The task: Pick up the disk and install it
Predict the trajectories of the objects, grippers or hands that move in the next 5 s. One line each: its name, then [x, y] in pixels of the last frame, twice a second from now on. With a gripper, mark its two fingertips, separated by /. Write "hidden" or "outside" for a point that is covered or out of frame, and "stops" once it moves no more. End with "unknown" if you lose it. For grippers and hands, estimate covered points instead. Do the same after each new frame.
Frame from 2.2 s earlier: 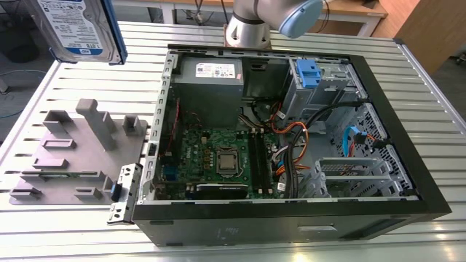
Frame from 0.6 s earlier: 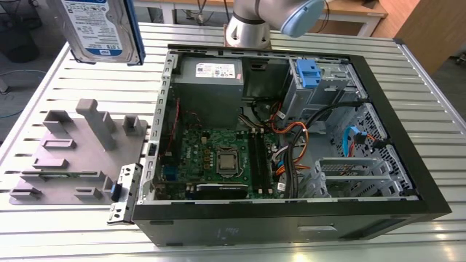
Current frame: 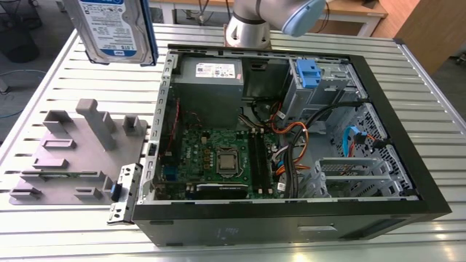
hard disk in blue caddy: [111, 17] [118, 17] [124, 17] [129, 17] [131, 17] [136, 18] [141, 18] [146, 18] [152, 18] [158, 18] [165, 19]

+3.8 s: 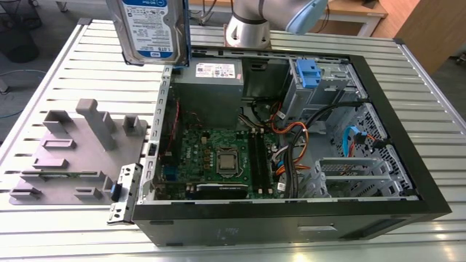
hard disk in blue caddy: [149, 18] [156, 18] [162, 19] [169, 19] [175, 19] [182, 19] [189, 19] [197, 19] [204, 19] [207, 19] [209, 19]

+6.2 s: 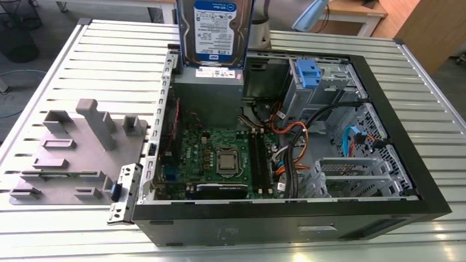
hard disk in blue caddy: [215, 20] [218, 20] [221, 20] [225, 20] [229, 20] [234, 20] [238, 20] [242, 20] [246, 20] [250, 20] [253, 20]

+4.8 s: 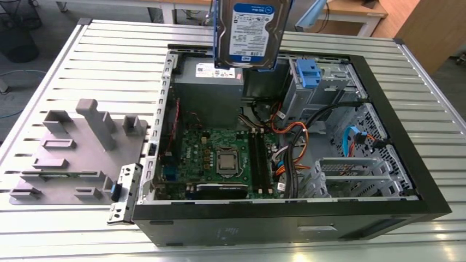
hard disk in blue caddy: [252, 20] [256, 21] [259, 21] [263, 21] [268, 21] [274, 22] [278, 22] [280, 22] [282, 22] stops

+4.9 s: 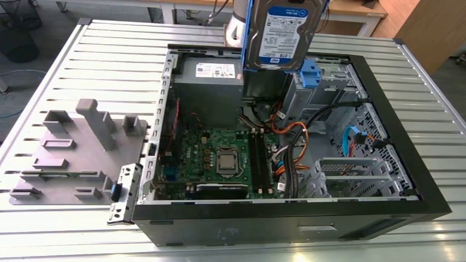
hard disk in blue caddy: [285, 23] [285, 24] [285, 26] [286, 27] [286, 29] [287, 30] [287, 30] [287, 31] [288, 33] [289, 36] [290, 39]
robot gripper: outside outside outside outside [299, 8]/[296, 3] [299, 8]/[296, 3] [299, 9]/[297, 4] [299, 10]/[297, 5] [300, 12]/[298, 7] [302, 15]/[299, 9] [303, 19]/[301, 13]

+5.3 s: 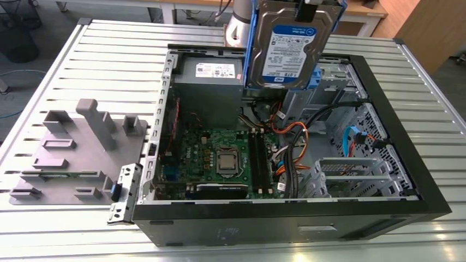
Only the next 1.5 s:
hard disk in blue caddy: [291, 41] [292, 46] [293, 49] [294, 53]
robot gripper: [304, 21]/[301, 15] [306, 25]/[303, 19] [307, 29]/[304, 23] [309, 33]/[306, 26]

